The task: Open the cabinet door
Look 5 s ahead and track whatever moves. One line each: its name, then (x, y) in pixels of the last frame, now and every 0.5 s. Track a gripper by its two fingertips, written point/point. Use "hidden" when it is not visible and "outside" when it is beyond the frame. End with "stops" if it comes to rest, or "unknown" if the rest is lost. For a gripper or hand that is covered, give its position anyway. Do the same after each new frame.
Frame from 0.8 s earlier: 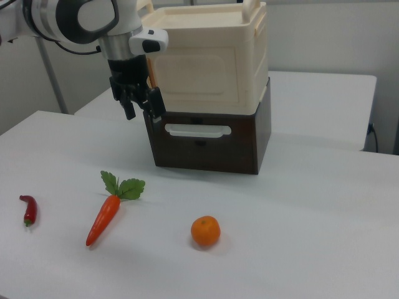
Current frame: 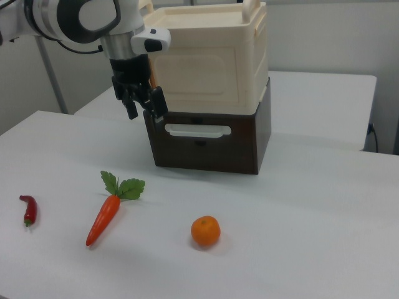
gripper: (159, 129)/(136, 118) (160, 129)/(137, 118) (160, 129)/(136, 118) (160, 129)/(137, 118) (159, 129)/(136, 117) (158, 128)/(134, 116) (171, 118)/(145, 104) (166, 97)/(139, 88) (153, 81)/(130, 75) (160, 79)/(143, 76) (153, 76)/(149, 75)

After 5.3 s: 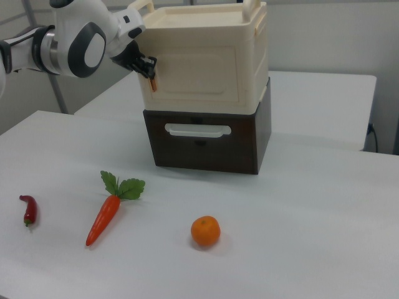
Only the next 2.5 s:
cream cabinet door with orange handle: (192, 75) (191, 79) (190, 82) (199, 87) (209, 93) (218, 97)
gripper: (153, 76)/(149, 75) (151, 79)/(147, 79) (147, 95)/(141, 93) (153, 126)/(128, 118) (142, 138)/(116, 128) (145, 138)/(119, 127)

